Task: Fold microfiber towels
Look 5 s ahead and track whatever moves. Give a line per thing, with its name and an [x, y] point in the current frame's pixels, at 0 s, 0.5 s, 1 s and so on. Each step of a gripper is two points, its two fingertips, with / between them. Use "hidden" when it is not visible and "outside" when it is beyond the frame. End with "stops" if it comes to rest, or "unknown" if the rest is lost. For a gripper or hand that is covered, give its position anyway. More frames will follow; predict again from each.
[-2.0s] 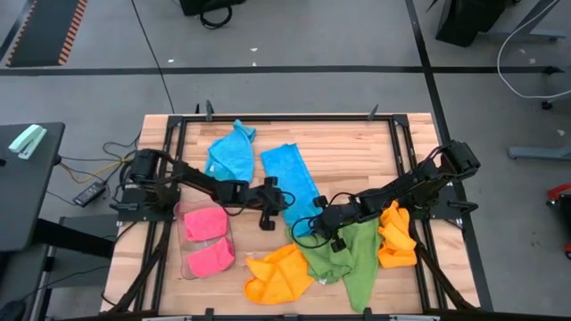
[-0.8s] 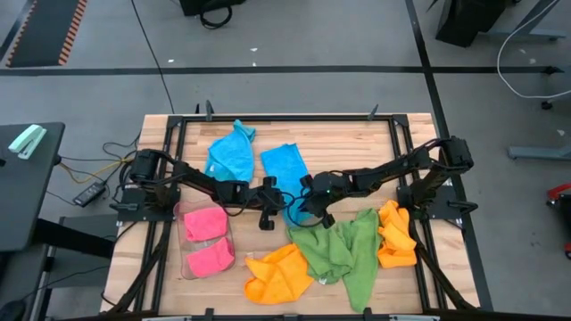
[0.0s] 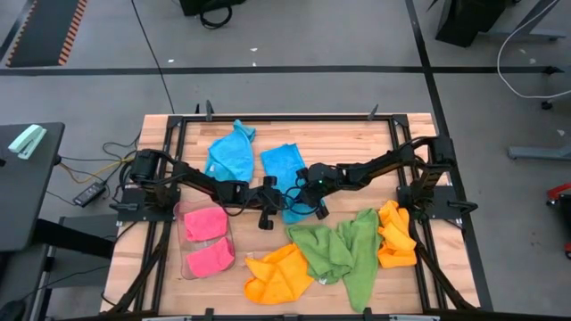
robot's left gripper: [286, 203]/[286, 206] [284, 206]/[283, 208] [283, 206]/[283, 208] [281, 206]/[281, 209] [281, 205]/[280, 209] [280, 208]/[279, 212] [284, 202]/[284, 204] [294, 202]/[295, 206] [285, 204]/[288, 217] stops
robot's right gripper: [295, 203]/[294, 201] [295, 203]/[292, 195] [294, 206]/[289, 195] [292, 216]/[287, 206] [300, 209]/[298, 201] [300, 208]/[298, 200] [296, 204]/[293, 195] [308, 195]/[307, 186] [309, 196]/[308, 187] [305, 213]/[302, 204] [298, 208]/[296, 200]

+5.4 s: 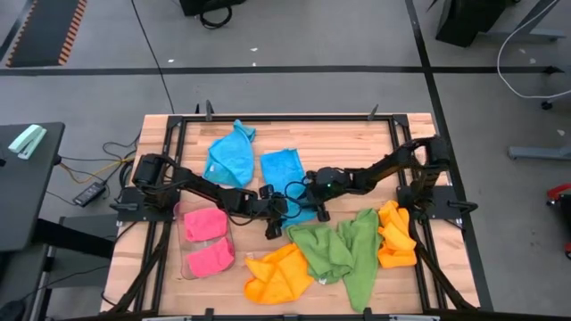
blue microfiber towel: [288, 187] [288, 188] [288, 188] [288, 188] [288, 188] [288, 188] [285, 190] [283, 186] [280, 176] stops
robot's left gripper: [284, 209]/[286, 221] [286, 209]/[287, 220] [279, 217]/[275, 231] [278, 205]/[270, 218] [281, 207]/[271, 215] [277, 211]/[274, 214] [276, 217]/[276, 218] [273, 208]/[273, 209] [272, 198]/[272, 199] [271, 199]/[271, 200] [271, 200]/[270, 203]
robot's right gripper: [299, 207]/[298, 198] [300, 215]/[297, 206] [301, 211]/[298, 202] [300, 211]/[297, 202] [300, 211]/[297, 202] [300, 213]/[297, 204] [301, 223]/[297, 215] [302, 217]/[298, 205] [302, 209]/[296, 196] [294, 205]/[288, 192] [294, 203]/[292, 199]

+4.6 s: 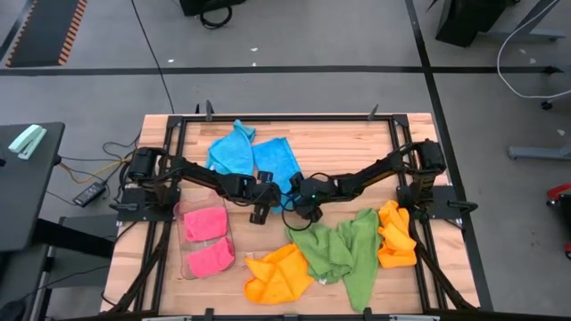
robot's left gripper: [271, 199]/[271, 200] [270, 202]/[270, 205] [268, 206]/[268, 213] [273, 201]/[271, 214] [276, 207]/[275, 222] [276, 206]/[276, 220] [277, 205]/[278, 217] [276, 211]/[276, 212] stops
robot's right gripper: [294, 204]/[288, 193] [294, 203]/[292, 200] [294, 206]/[293, 204] [295, 209]/[294, 207] [295, 210]/[294, 208] [295, 211]/[294, 209] [294, 212]/[293, 210] [294, 211]/[292, 209] [295, 213]/[289, 201] stops

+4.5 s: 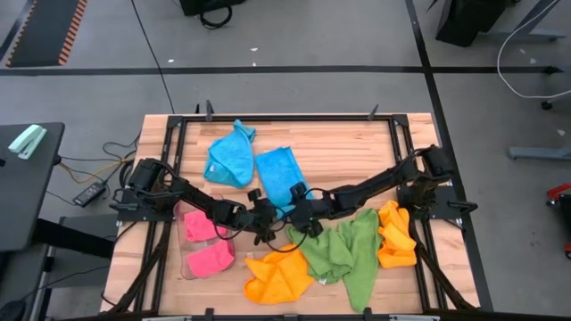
blue microfiber towel: [283, 183] [283, 183] [284, 183] [286, 184] [294, 191] [297, 193] [297, 193] [296, 193] stops
robot's left gripper: [277, 211]/[278, 212] [278, 212]/[279, 212] [279, 213]/[279, 213] [276, 212]/[276, 224] [276, 202]/[277, 213] [276, 194]/[278, 203] [279, 195]/[280, 203] [276, 196]/[277, 202] [277, 196]/[278, 203] [281, 208]/[281, 215] [280, 209]/[280, 215]
robot's right gripper: [293, 217]/[288, 204] [293, 216]/[288, 203] [293, 210]/[291, 205] [297, 209]/[296, 207] [312, 220]/[310, 218] [310, 221]/[309, 219] [305, 220]/[304, 218] [302, 217]/[300, 215] [299, 215]/[298, 213] [299, 212]/[295, 207] [296, 211]/[291, 202]

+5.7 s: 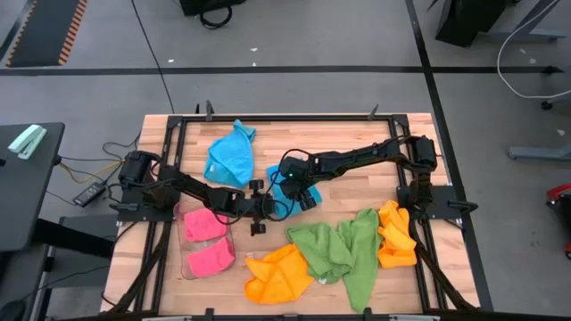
robot's left gripper: [272, 204]/[272, 208] [270, 198]/[271, 201] [275, 203]/[275, 207] [274, 195]/[274, 197] [271, 200]/[271, 202] [273, 207]/[273, 209] [272, 205]/[272, 207] [283, 199]/[283, 201] [280, 202]/[280, 204] [284, 201]/[284, 207] [278, 207]/[277, 213]
robot's right gripper: [290, 196]/[286, 186] [293, 201]/[289, 191] [297, 198]/[293, 188] [295, 202]/[291, 192] [299, 199]/[296, 189] [308, 194]/[305, 184] [322, 193]/[319, 184] [316, 200]/[314, 191] [321, 196]/[320, 186] [318, 193]/[316, 183] [299, 207]/[295, 197]

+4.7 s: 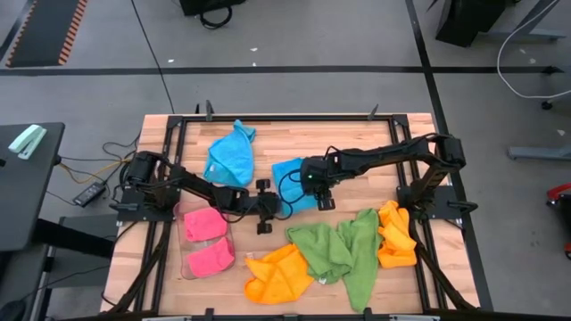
blue microfiber towel: [296, 185] [296, 185] [296, 185] [296, 185] [299, 191] [301, 198] [303, 204] [310, 202] [311, 198] stops
robot's right gripper: [312, 196]/[311, 186] [299, 212]/[295, 200] [304, 212]/[298, 198] [304, 208]/[299, 196] [304, 203]/[302, 199] [301, 205]/[300, 203] [309, 220]/[308, 218] [311, 213]/[310, 211] [310, 198]/[310, 196] [310, 194]/[309, 191] [311, 192]/[309, 183]

